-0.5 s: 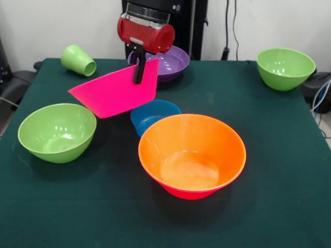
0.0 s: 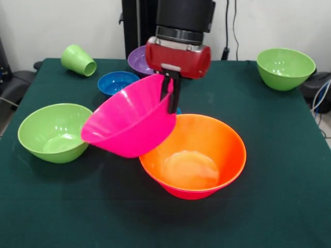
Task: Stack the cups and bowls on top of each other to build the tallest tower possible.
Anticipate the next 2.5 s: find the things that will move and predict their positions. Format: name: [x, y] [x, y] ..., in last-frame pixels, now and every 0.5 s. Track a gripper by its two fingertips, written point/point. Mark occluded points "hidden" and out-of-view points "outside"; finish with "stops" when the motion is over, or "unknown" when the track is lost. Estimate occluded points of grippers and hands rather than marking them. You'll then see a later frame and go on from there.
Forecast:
pink bowl: [130, 117] [132, 126] [121, 132] [113, 136] [111, 135] [109, 134]
gripper: [165, 111]/[165, 111] [178, 122]/[178, 122] [165, 128]/[165, 128] [159, 132]/[159, 132] [155, 129]/[155, 129] [145, 123]/[145, 123]

